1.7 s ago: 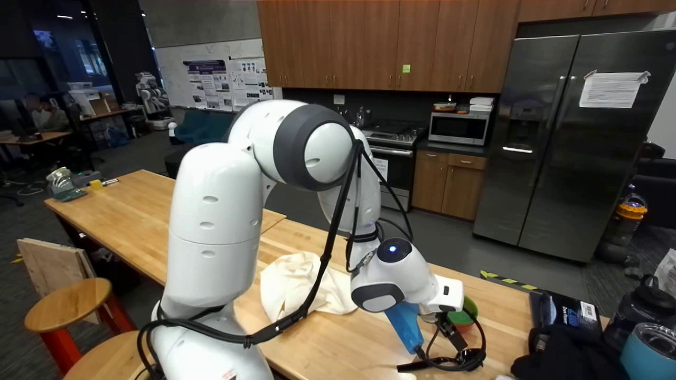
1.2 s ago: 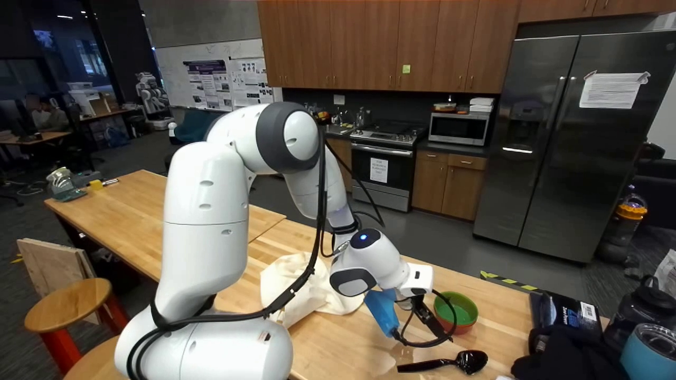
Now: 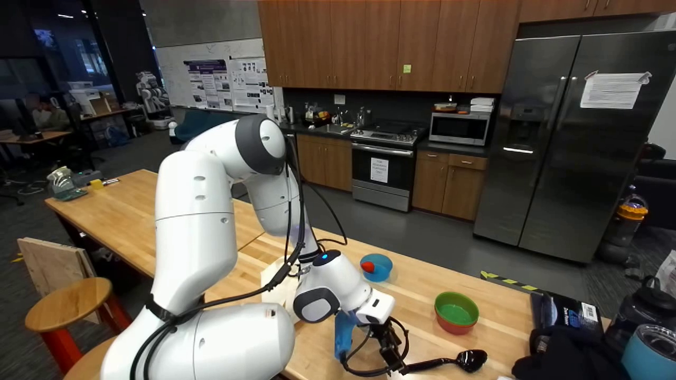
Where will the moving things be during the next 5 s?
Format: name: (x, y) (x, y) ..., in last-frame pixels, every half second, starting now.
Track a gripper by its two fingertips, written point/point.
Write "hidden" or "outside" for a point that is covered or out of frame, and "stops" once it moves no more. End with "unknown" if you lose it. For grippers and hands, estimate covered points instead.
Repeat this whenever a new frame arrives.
black serving spoon: (447, 362) (447, 362) (449, 362) (450, 350) (450, 344) (451, 340) (447, 341) (439, 346) (438, 346) (437, 347) (437, 353)
gripper: (406, 371)/(398, 345) (421, 370)/(413, 342) (423, 365)/(417, 343) (420, 342)/(419, 336) (423, 338)/(423, 336) (425, 339)/(424, 338) (415, 343)/(415, 342) (412, 351)/(411, 345) (413, 351)/(412, 345) (412, 355)/(408, 333) (414, 366)/(407, 333)

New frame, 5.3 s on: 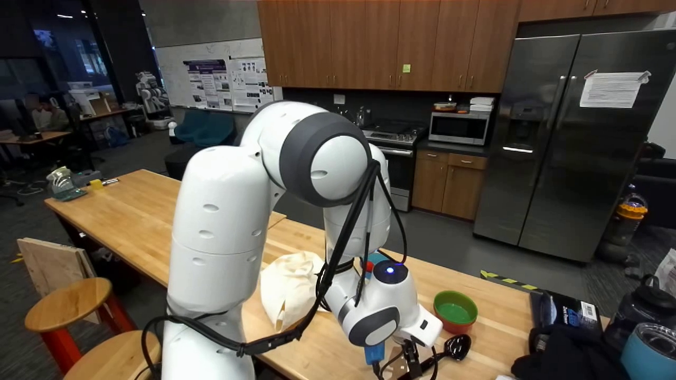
gripper: (416, 372)/(407, 339) outside/(408, 349) (422, 375)/(402, 347) (411, 376)/(392, 349) outside/(407, 362) outside/(405, 358) (414, 372)/(402, 358) (408, 359)/(406, 357) (415, 361)/(404, 350) (428, 370)/(407, 346) (435, 375)/(411, 347)

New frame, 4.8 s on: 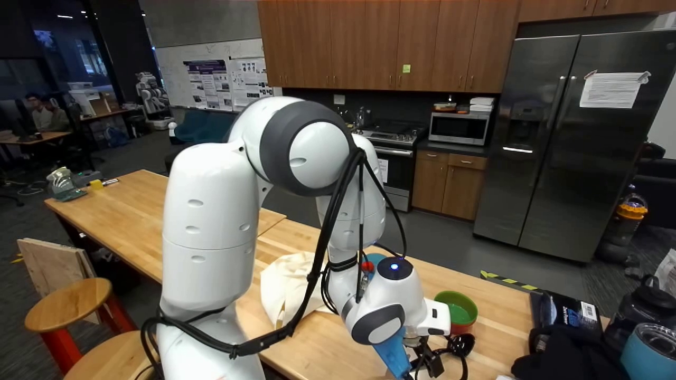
black serving spoon: (439, 354) (439, 354) (439, 354) (439, 354) (439, 354) (441, 354) (445, 357) (446, 357) (445, 355) (436, 350) (423, 335)
green and red bowl: (455, 312) (455, 312) (455, 312) (455, 312) (455, 312) (455, 312) (455, 312) (455, 312) (455, 312) (451, 307) (443, 294)
gripper: (432, 373)/(409, 346) (440, 376)/(416, 349) (441, 356)/(428, 344) (434, 347)/(416, 330) (428, 361)/(406, 335) outside/(415, 356) (429, 374)/(419, 360) (433, 374)/(428, 366) (430, 372)/(424, 364) (425, 364)/(419, 357) (412, 348)/(406, 342)

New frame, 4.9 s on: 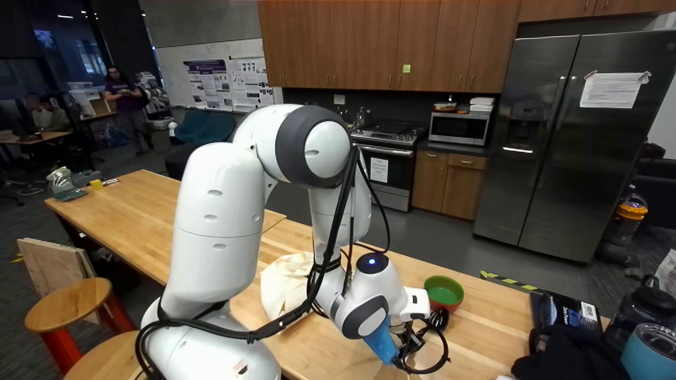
black serving spoon: (424, 337) (421, 326) (418, 324) (414, 325) (415, 336) (426, 348) (449, 357) (454, 357) (458, 357) (455, 324) (441, 273)
gripper: (413, 349)/(407, 343) (415, 342)/(408, 337) (410, 331)/(403, 328) (403, 332)/(396, 329) (412, 352)/(404, 352) (427, 364)/(418, 365) outside outside (463, 379)/outside (466, 339)/(457, 346) (445, 271)/(439, 279)

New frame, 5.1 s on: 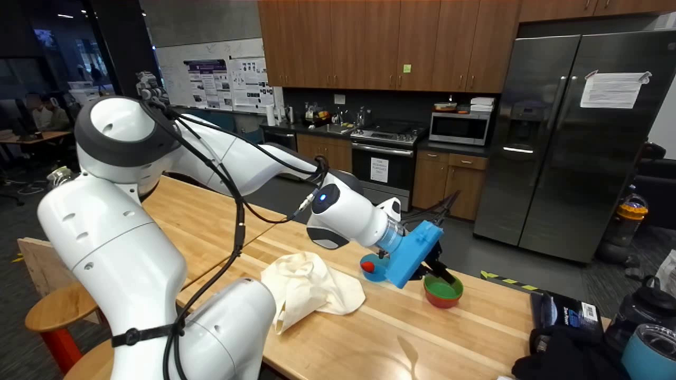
black serving spoon: (439, 266) (433, 262) (426, 252) (420, 243) (409, 241) (400, 246) (397, 249) (396, 251) (395, 253) (393, 258) (388, 262)
gripper: (442, 267)/(437, 275) (436, 263)/(433, 272) (434, 245)/(432, 254) (432, 234)/(431, 242) (421, 234)/(420, 241) (409, 237)/(409, 244) (409, 249)/(409, 255) (407, 249)/(408, 255) (405, 245)/(406, 252) (402, 251)/(402, 257) (397, 256)/(397, 262)

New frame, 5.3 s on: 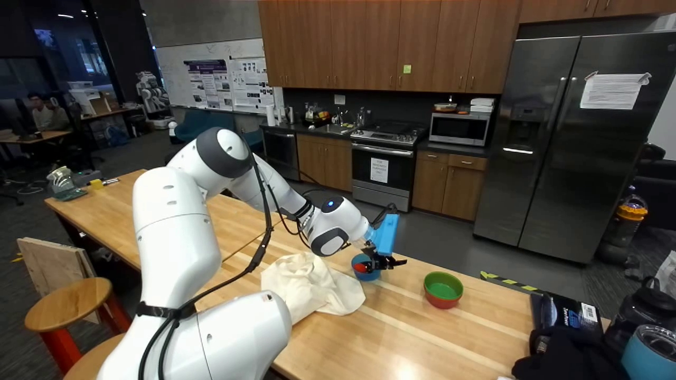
black serving spoon: (382, 265) (376, 267) (372, 262) (370, 254) (378, 254) (383, 257) (386, 263) (404, 276) (426, 290) (445, 302) (458, 304)
red toy strawberry: (360, 268) (357, 266) (356, 261) (353, 252) hidden hidden hidden hidden hidden hidden hidden
gripper: (392, 262)/(390, 268) (387, 267)/(385, 272) (385, 260)/(383, 266) (383, 253)/(381, 259) (393, 253)/(390, 259) (396, 259)/(392, 265) (402, 266)/(398, 272) (424, 277)/(418, 282) (444, 290)/(438, 295) (462, 303)/(455, 308) (474, 307)/(466, 311)

